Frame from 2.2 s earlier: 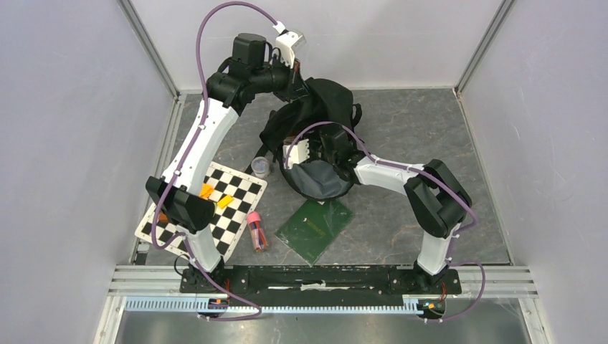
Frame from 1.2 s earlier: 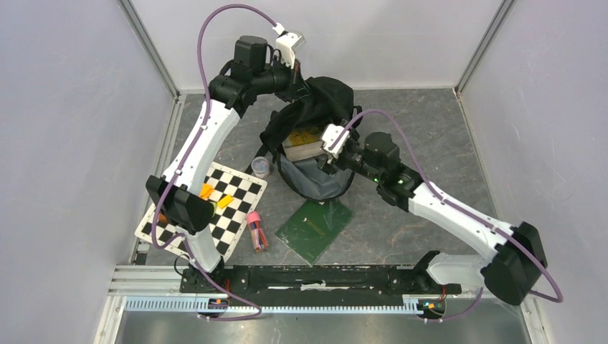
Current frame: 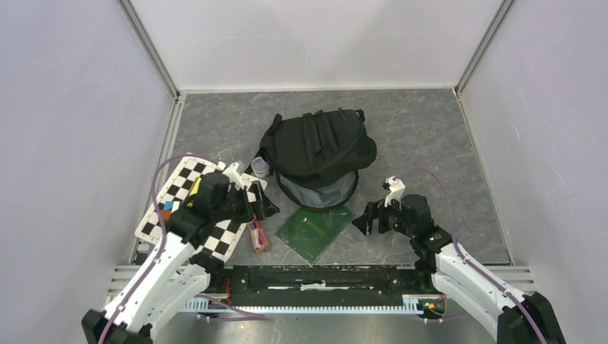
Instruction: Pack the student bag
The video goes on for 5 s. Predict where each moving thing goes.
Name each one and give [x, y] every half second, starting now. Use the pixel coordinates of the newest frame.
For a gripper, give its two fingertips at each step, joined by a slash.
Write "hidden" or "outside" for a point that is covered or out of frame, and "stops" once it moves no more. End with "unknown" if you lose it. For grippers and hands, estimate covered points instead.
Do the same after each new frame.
green book: [315, 228] [315, 228] [315, 228] [323, 233] [334, 239] [335, 239] [337, 239] [337, 239] [335, 240] [328, 242] [327, 242]
robot's left gripper: [257, 212]/[278, 209] [275, 216]/[297, 217] [276, 220]/[295, 222] [292, 227]/[306, 231] [307, 250]/[319, 255] [305, 243]/[322, 246] [311, 251]/[326, 254] [306, 255]/[322, 258] [311, 264]/[326, 266] [300, 264]/[313, 265] [299, 262]/[309, 262]
robot's right gripper: [352, 221]/[369, 214] [353, 221]/[365, 218] [351, 216]/[361, 214] [349, 220]/[358, 218] [354, 224]/[368, 223] [354, 238]/[365, 239] [346, 247]/[357, 250] [357, 254]/[369, 257] [351, 260]/[362, 263] [338, 266]/[349, 267] [337, 266]/[348, 267]

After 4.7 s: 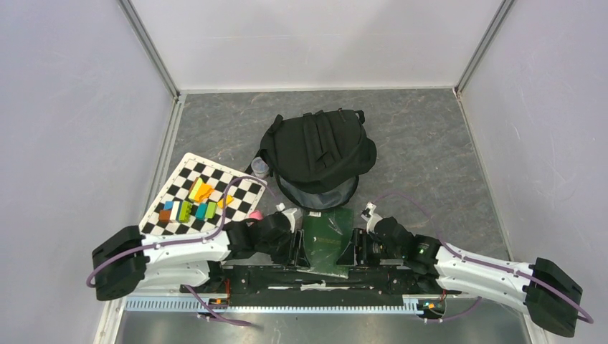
black backpack: [317, 157] [317, 157] [317, 157] [317, 157] [317, 157] [317, 157] [317, 157] [317, 157] [321, 144] [324, 138] [326, 132]
green book: [327, 242] [327, 241] [325, 241] [320, 243] [320, 253] [322, 265] [326, 253] [341, 187] [357, 123] [368, 134] [379, 146]
robot's left gripper: [299, 264]/[310, 265] [301, 258]/[309, 257] [309, 250]/[314, 248] [313, 254]/[314, 253] [295, 264]/[296, 265] [291, 269]/[292, 270] [290, 267]/[291, 269] [280, 172]/[302, 196] [300, 143]/[324, 162] [303, 117]/[328, 133] [322, 106]/[324, 106]
robot's right gripper: [337, 266]/[348, 267] [335, 266]/[346, 267] [331, 267]/[342, 267] [330, 267]/[343, 266] [336, 233]/[357, 218] [327, 249]/[329, 221] [325, 255]/[325, 254] [344, 180]/[345, 178] [367, 120]/[370, 118] [379, 123]/[382, 122] [386, 140]/[388, 139]

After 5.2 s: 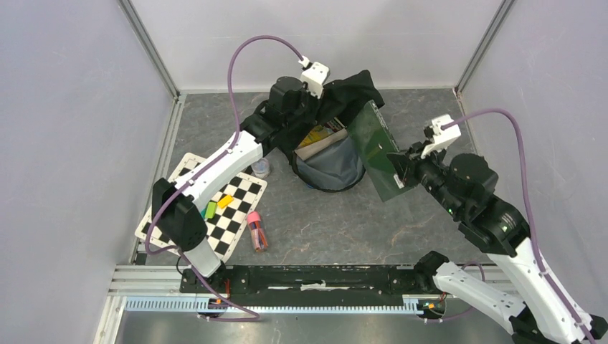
black backpack: [327, 130] [323, 135] [324, 138] [323, 139] [321, 139] [320, 138] [320, 138] [319, 137] [317, 138] stops
green book: [382, 150] [360, 184] [351, 170] [342, 155] [329, 141] [322, 139] [321, 137] [321, 136] [321, 140] stops
robot's left gripper: [319, 102]/[319, 102] [315, 107]/[315, 107] [315, 114]/[315, 114] [314, 118]/[314, 118] [314, 121]/[314, 121] [312, 120]/[312, 120] [313, 120]/[313, 120] [311, 119]/[311, 119] [310, 117]/[310, 117] [306, 116]/[306, 116] [299, 119]/[299, 119]
robot's right gripper: [390, 151]/[392, 150] [368, 183]/[370, 184] [364, 163]/[365, 164] [361, 156]/[362, 157] [352, 135]/[353, 137] [338, 134]/[339, 136] [344, 131]/[344, 132] [332, 124]/[333, 127] [328, 119]/[333, 126] [328, 130]/[336, 137] [364, 152]/[387, 158]

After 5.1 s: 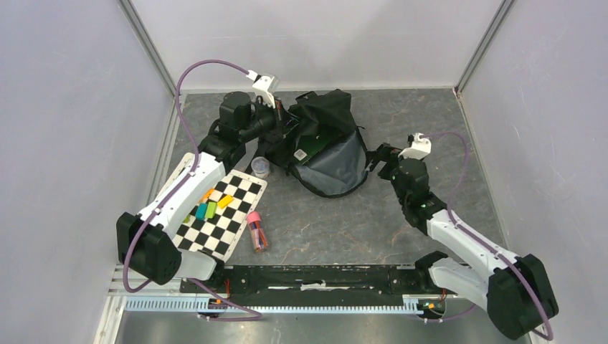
black backpack: [315, 142] [315, 142] [315, 142] [321, 140] [321, 141] [321, 141] [321, 141] [320, 140] [318, 137] [319, 133] [319, 128]
robot's left gripper: [299, 119]/[299, 119] [299, 119]/[299, 119] [299, 119]/[299, 119] [272, 145]/[293, 154] [265, 186]/[285, 188] [276, 181]/[288, 182] [290, 177]/[290, 177] [282, 181]/[282, 181] [283, 168]/[283, 168] [288, 161]/[288, 161] [297, 131]/[297, 131]
robot's right gripper: [366, 153]/[390, 158] [354, 179]/[370, 178] [352, 170]/[352, 170] [353, 159]/[353, 159] [353, 159]/[353, 159] [352, 159]/[352, 159] [352, 159]/[352, 159] [352, 159]/[352, 159] [354, 136]/[354, 136] [355, 128]/[355, 128] [357, 117]/[357, 117]

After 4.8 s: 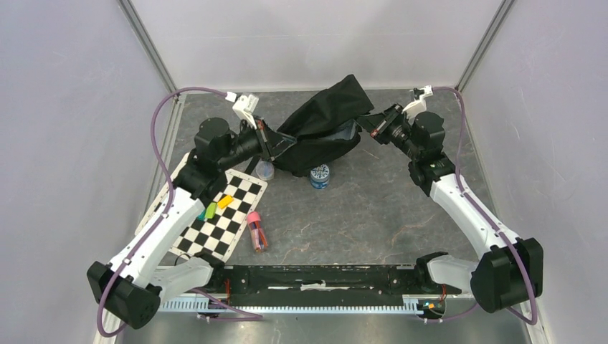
robot's left gripper: [296, 139]/[296, 139] [306, 118]/[306, 118] [301, 111]/[301, 111] [300, 125]/[300, 125] [300, 127]/[300, 127] [299, 127]/[299, 127] [274, 118]/[290, 134] [269, 130]/[287, 142] [288, 126]/[289, 127] [288, 114]/[288, 114] [285, 111]/[285, 111]
robot's right gripper: [357, 117]/[357, 117] [339, 122]/[339, 122] [334, 116]/[353, 107] [310, 150]/[320, 129] [296, 138]/[302, 127] [285, 129]/[290, 122] [295, 121]/[295, 121] [292, 116]/[292, 116] [289, 110]/[289, 110] [312, 96]/[312, 96] [322, 89]/[322, 89]

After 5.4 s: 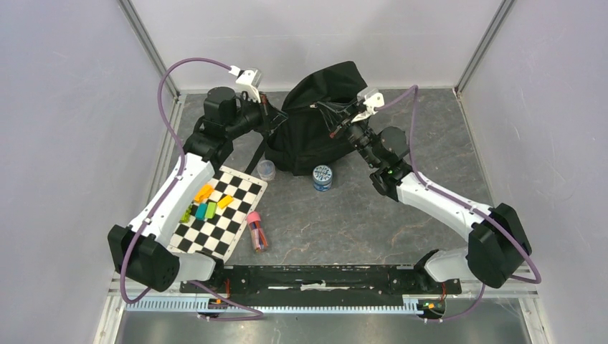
robot's left gripper: [285, 114]/[285, 114] [280, 114]/[280, 114] [282, 116]/[282, 116] [277, 115]/[277, 115] [267, 113]/[267, 113] [269, 116]/[269, 116] [269, 118]/[269, 118] [269, 117]/[269, 117] [283, 111]/[284, 111] [296, 97]/[316, 119] [299, 91]/[320, 117]
robot's right gripper: [319, 100]/[319, 100] [300, 109]/[300, 109] [283, 106]/[283, 106] [319, 106]/[319, 106] [354, 94]/[354, 94] [324, 116]/[345, 97] [326, 116]/[345, 92] [335, 96]/[341, 88] [338, 55]/[338, 55] [331, 66]/[331, 66] [328, 66]/[328, 66]

